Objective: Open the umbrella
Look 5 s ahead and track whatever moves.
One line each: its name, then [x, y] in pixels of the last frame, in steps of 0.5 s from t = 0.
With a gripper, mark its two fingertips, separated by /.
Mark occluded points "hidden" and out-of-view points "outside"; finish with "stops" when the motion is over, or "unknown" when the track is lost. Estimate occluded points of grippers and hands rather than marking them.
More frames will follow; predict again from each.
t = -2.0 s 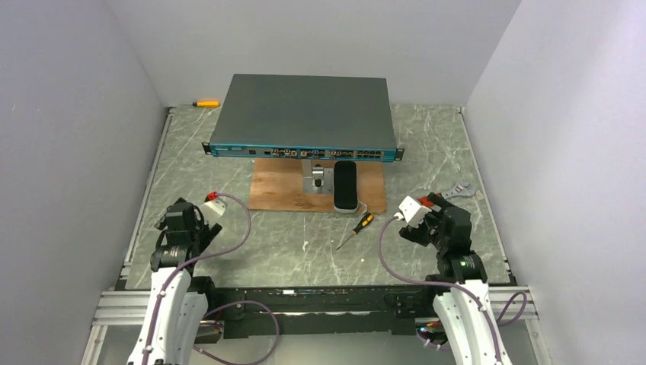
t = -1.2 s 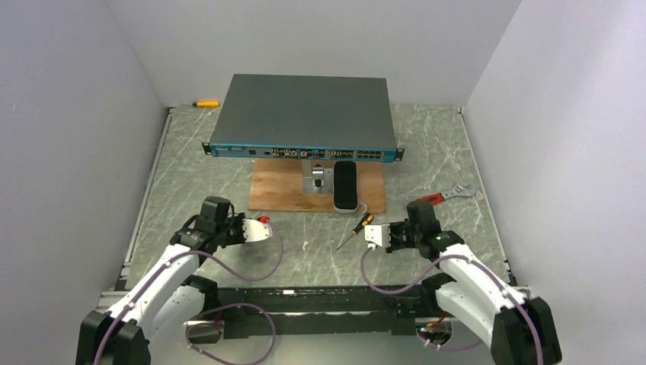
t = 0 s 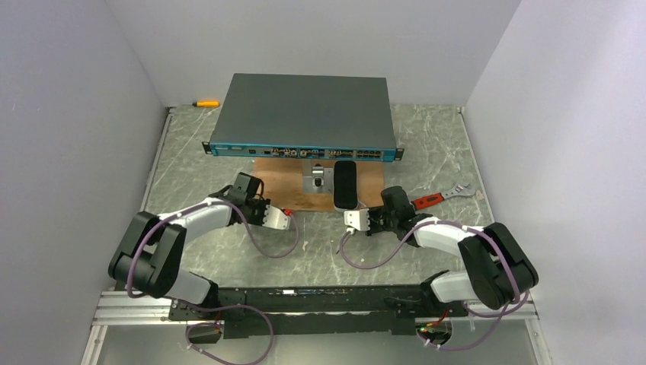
network switch on wooden-base stand: [307, 137] [308, 130] [308, 130] [308, 130] [308, 130] [308, 130] [309, 130] [317, 126] [326, 121] stops
black and grey zippered case: [345, 186] [344, 180] [344, 180] [344, 180] [344, 180] [344, 180] [345, 180] [352, 176] [359, 173] stops
robot's left gripper: [255, 212]/[255, 212] [257, 199]/[257, 199] [241, 190]/[241, 190] [191, 176]/[191, 176] [229, 182]/[229, 182] [248, 188]/[248, 188] [255, 175]/[255, 175] [272, 156]/[272, 156] [275, 153]/[275, 153] [280, 200]/[280, 200] [278, 196]/[278, 196]
robot's right gripper: [368, 214]/[368, 214] [364, 210]/[364, 209] [369, 210]/[369, 210] [369, 210]/[369, 210] [369, 210]/[369, 210] [369, 211]/[369, 210] [372, 210]/[372, 209] [394, 203]/[394, 203] [399, 204]/[399, 204] [387, 208]/[387, 208] [386, 207]/[386, 207]

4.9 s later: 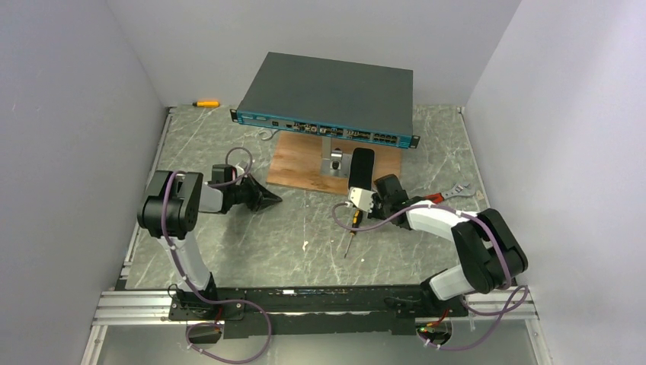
network switch on wooden-base stand: [329, 120] [329, 120] [329, 120] [329, 120] [332, 117] [340, 106] [348, 95] [353, 91] stops
black and grey zippered case: [361, 171] [361, 171] [361, 171] [361, 171] [362, 169] [368, 159] [374, 147] [380, 139] stops
robot's left gripper: [281, 199]/[281, 199] [259, 193]/[259, 193] [267, 217]/[267, 217] [275, 199]/[275, 199] [279, 187]/[279, 187] [293, 164]/[293, 164] [303, 157]/[303, 157] [320, 159]/[320, 159] [297, 158]/[297, 160] [234, 153]/[256, 172] [221, 157]/[247, 171]
robot's right gripper: [386, 208]/[386, 207] [387, 210]/[387, 210] [388, 213]/[388, 213] [382, 205]/[382, 205] [381, 202]/[381, 202] [383, 191]/[383, 190] [392, 177]/[392, 177] [404, 168]/[404, 168] [402, 166]/[406, 160] [379, 185]/[396, 173] [390, 179]/[410, 172]

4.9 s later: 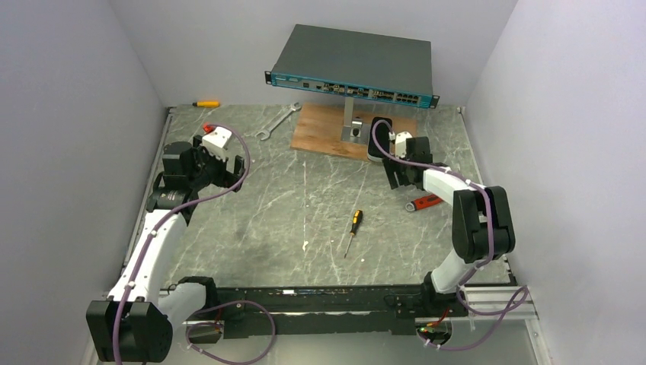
black and grey zippered case: [380, 139] [380, 139] [380, 139] [369, 174] [337, 188] [327, 191] stops
robot's left gripper: [221, 157]/[247, 171] [221, 159]/[247, 172] [219, 160]/[245, 173] [211, 171]/[237, 177] [210, 179]/[234, 181] [262, 190]/[273, 196] [289, 185]/[295, 189] [301, 190]/[306, 194] [301, 190]/[307, 194] [299, 189]/[299, 189] [292, 188]/[292, 188]
robot's right gripper: [391, 181]/[411, 173] [385, 165]/[403, 159] [398, 164]/[398, 163] [353, 186]/[353, 186] [306, 208]/[310, 186] [337, 201]/[345, 182] [340, 201]/[347, 186] [341, 201]/[347, 186] [342, 201]/[347, 186] [341, 200]/[346, 185] [340, 199]/[342, 182]

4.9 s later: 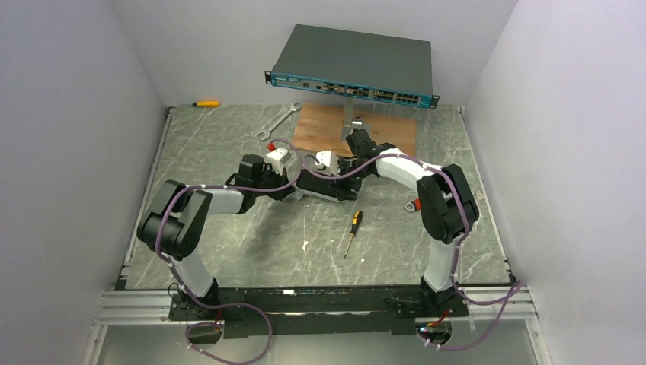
black and grey zippered case: [325, 187] [323, 190] [324, 191] [327, 192] [331, 191] [328, 191] [322, 192] [320, 198] [322, 204] stops
robot's left gripper: [293, 188]/[293, 188] [292, 195]/[292, 195] [295, 206]/[295, 206] [309, 211]/[309, 211] [319, 218]/[319, 218] [316, 215]/[316, 215] [305, 211]/[305, 211] [295, 187]/[295, 187] [301, 200]/[301, 200] [302, 199]/[302, 199] [294, 199]/[294, 199]
robot's right gripper: [340, 199]/[342, 183] [343, 197]/[337, 180] [344, 192]/[346, 169] [344, 189]/[360, 181] [329, 190]/[349, 189] [331, 188]/[334, 187] [329, 190]/[330, 190] [322, 196]/[325, 193] [327, 198]/[342, 183] [325, 222]/[341, 201] [331, 216]/[335, 206]

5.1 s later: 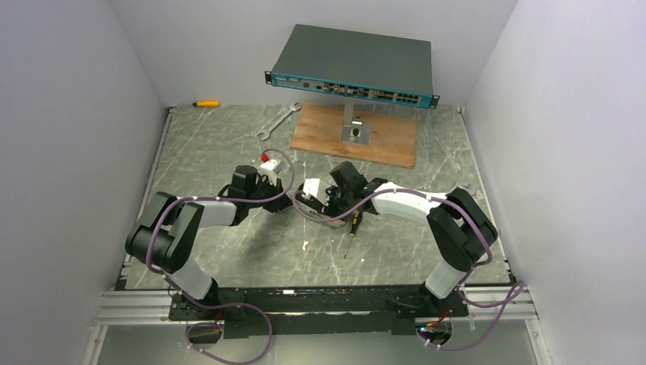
robot's left gripper: [291, 202]/[291, 202] [293, 210]/[293, 210] [293, 213]/[293, 213] [288, 214]/[288, 214] [296, 216]/[296, 216] [299, 217]/[299, 217] [302, 226]/[302, 226] [302, 226]/[302, 226] [305, 213]/[305, 213] [300, 187]/[308, 194] [264, 167]/[284, 183]
robot's right gripper: [333, 216]/[335, 204] [340, 215]/[334, 204] [339, 205]/[330, 197] [333, 208]/[328, 180] [336, 201]/[356, 190] [328, 212]/[349, 212] [325, 199]/[330, 200] [329, 200]/[330, 200] [330, 202]/[330, 202] [329, 202]/[332, 200] [324, 201]/[329, 199]

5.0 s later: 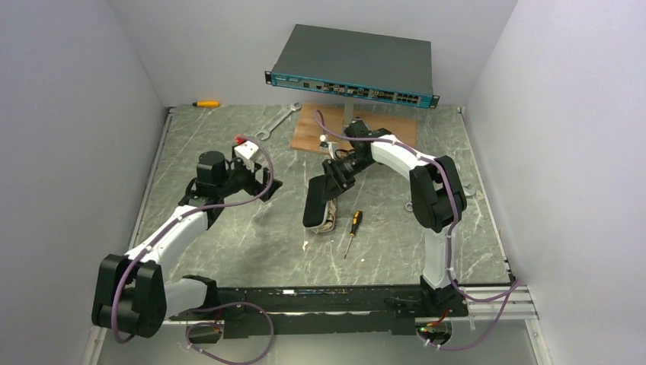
black and grey zippered case: [319, 204] [314, 204] [316, 203] [316, 203] [315, 203] [295, 193] [294, 192] [281, 189] [245, 180] [241, 175] [244, 174]
folded beige umbrella: [323, 206] [323, 206] [323, 206] [323, 206] [323, 206] [296, 184] [345, 184] [330, 207] [290, 190] [277, 215] [301, 229]
black and yellow screwdriver: [353, 233] [353, 233] [353, 233] [353, 233] [353, 233] [353, 233] [353, 233] [342, 235] [320, 232] [308, 234] [307, 233]
robot's left gripper: [261, 167]/[281, 183] [250, 171]/[271, 184] [248, 174]/[270, 183] [241, 177]/[265, 183] [225, 178]/[252, 183] [213, 177]/[241, 179] [214, 171]/[241, 172] [194, 167]/[223, 164] [180, 170]/[209, 164] [195, 171]/[221, 171] [196, 172]/[222, 173]
robot's right gripper: [322, 201]/[327, 199] [294, 204]/[301, 197] [318, 189]/[332, 177] [320, 200]/[340, 193] [311, 200]/[329, 195] [293, 173]/[294, 173] [346, 177]/[347, 177] [315, 198]/[316, 197] [263, 171]/[264, 171] [274, 197]/[275, 196] [286, 237]/[286, 236]

